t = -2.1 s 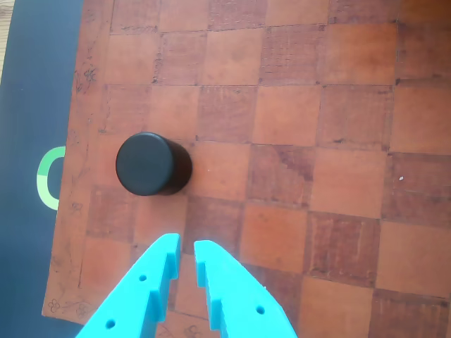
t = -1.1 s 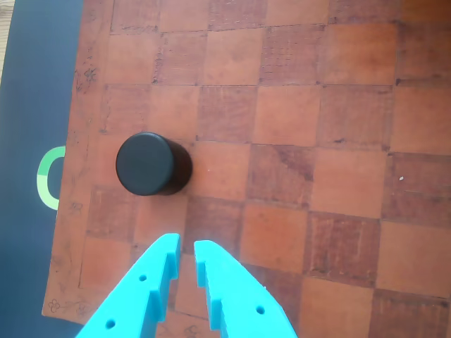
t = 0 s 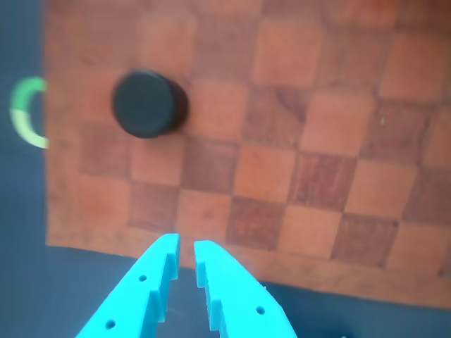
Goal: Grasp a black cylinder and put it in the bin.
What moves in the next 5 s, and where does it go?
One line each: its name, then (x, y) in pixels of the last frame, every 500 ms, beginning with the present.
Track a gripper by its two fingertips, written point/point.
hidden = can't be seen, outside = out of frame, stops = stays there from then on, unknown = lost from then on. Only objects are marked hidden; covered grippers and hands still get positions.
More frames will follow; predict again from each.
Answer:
black cylinder: (149, 104) (183, 131) (222, 170) (250, 200) (260, 231) (261, 234) (264, 244) (240, 247) (236, 249) stops
cyan gripper: (175, 235)/(199, 242) (175, 235)/(225, 239) (175, 235)/(280, 237) (175, 235)/(366, 245) (175, 235)/(366, 245) (175, 235)/(366, 245) (175, 235)/(354, 243) (174, 235)/(299, 236) (174, 235)/(293, 236) stops

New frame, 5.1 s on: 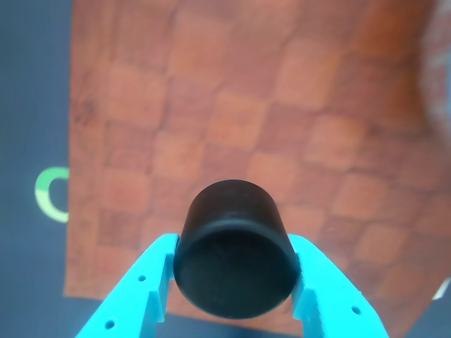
black cylinder: (236, 249) (236, 249) (236, 249) (242, 213) (259, 149) (283, 83) hidden hidden hidden hidden hidden
cyan gripper: (173, 235)/(292, 236) (173, 235)/(292, 236) (173, 235)/(292, 236) (174, 235)/(318, 238) (175, 235)/(284, 240) (175, 235)/(199, 242) stops

